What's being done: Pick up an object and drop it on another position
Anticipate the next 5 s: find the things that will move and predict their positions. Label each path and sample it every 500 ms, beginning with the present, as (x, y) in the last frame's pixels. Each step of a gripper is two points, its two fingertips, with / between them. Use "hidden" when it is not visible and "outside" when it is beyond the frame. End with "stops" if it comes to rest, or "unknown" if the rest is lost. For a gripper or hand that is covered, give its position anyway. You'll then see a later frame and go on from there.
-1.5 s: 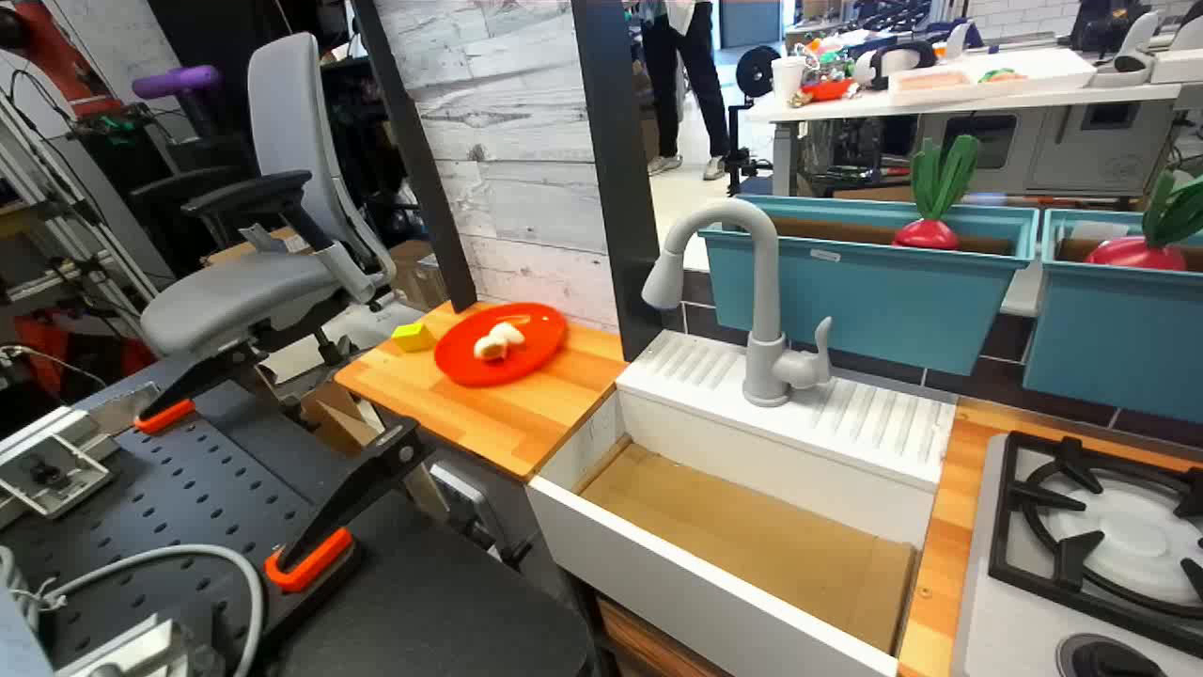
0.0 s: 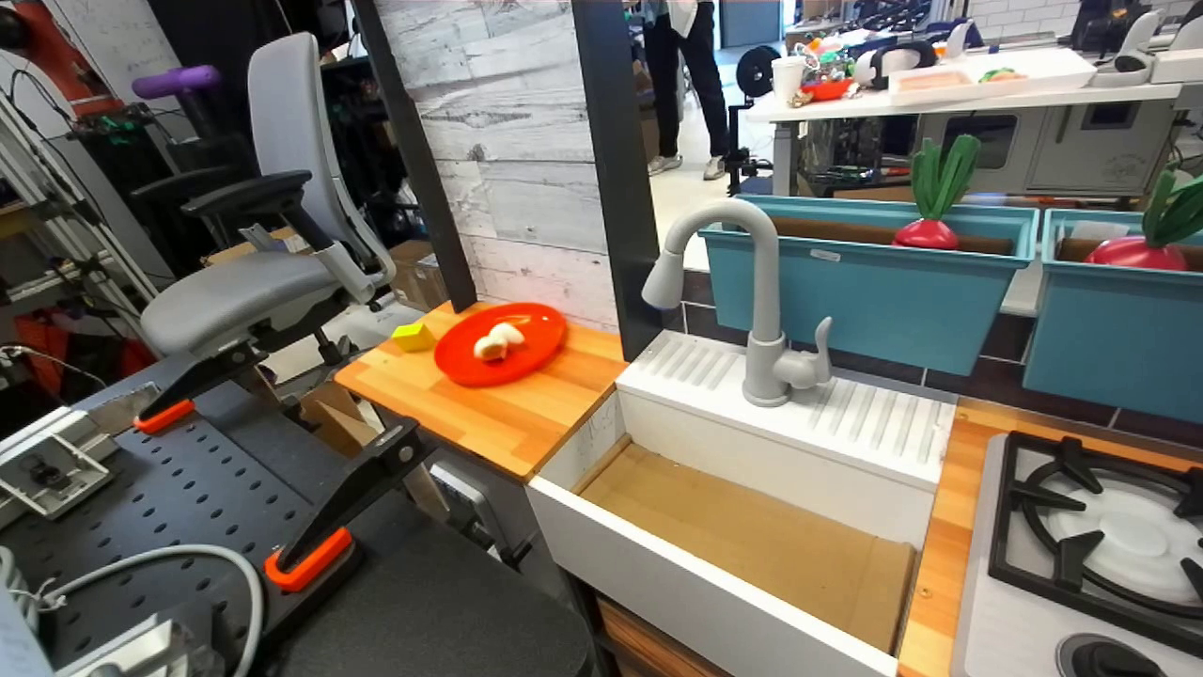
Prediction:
gripper: outside (220, 68)/(188, 57) (328, 189)/(294, 173) (383, 274)/(351, 254) (395, 319)/(363, 301) (400, 345)/(364, 331) (414, 329)/(373, 323) (431, 325)/(388, 322) (431, 339)/(388, 337) (424, 343)/(400, 343) (415, 340)/(390, 340)

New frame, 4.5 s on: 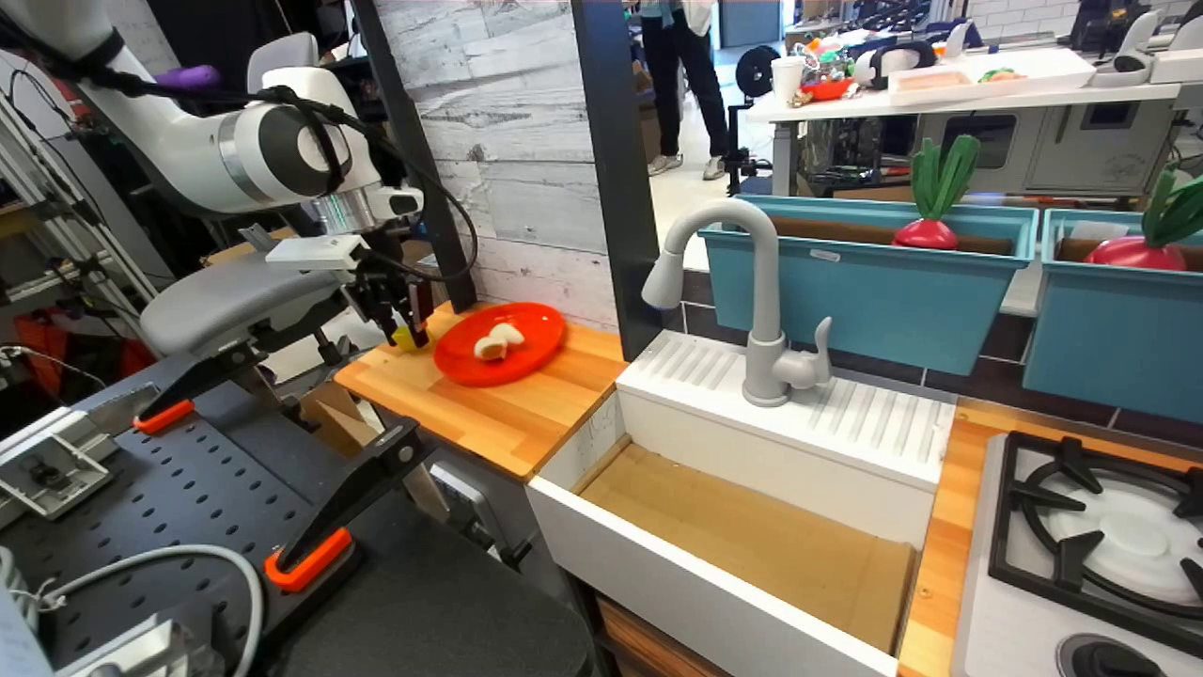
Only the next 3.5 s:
yellow block: (410, 337) (399, 333) (396, 288) (431, 274) (484, 308) (522, 363) (535, 383) (544, 390)
gripper: (423, 343)/(399, 343) (414, 339)/(390, 339) (403, 289)/(378, 289) (439, 276)/(415, 272) (489, 322)/(469, 308) (515, 376)/(499, 354) (535, 405)/(522, 381) (544, 411)/(531, 388)

